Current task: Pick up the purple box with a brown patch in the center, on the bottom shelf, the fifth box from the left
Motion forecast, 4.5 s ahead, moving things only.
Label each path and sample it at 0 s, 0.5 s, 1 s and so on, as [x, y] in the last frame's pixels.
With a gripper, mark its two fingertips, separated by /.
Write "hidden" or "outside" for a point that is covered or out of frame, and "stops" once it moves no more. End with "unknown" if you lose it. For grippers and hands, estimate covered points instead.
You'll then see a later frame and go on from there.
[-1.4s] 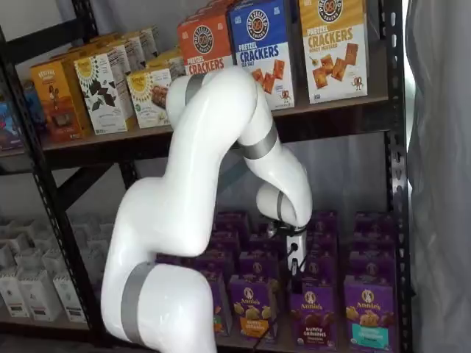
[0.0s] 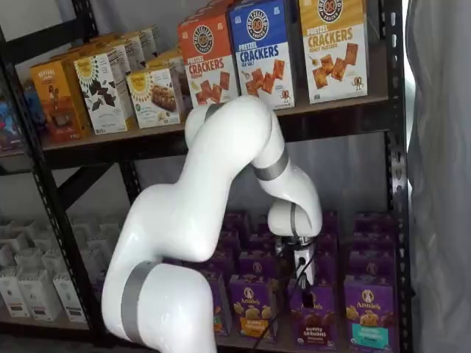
purple chocolate Bunny Grahams box: [313, 315] [313, 315] [313, 315] [313, 315] [313, 315] [313, 316] [310, 314] [304, 316] [294, 316] [283, 314]
gripper: [308, 303]/[310, 279] [307, 307]/[310, 283] [307, 306]/[309, 288] [306, 307]/[308, 291] [306, 306]/[307, 294] [306, 304]/[307, 295] [304, 303]/[305, 295] [298, 306]/[299, 297] [288, 303]/[289, 294] [276, 300]/[278, 291]

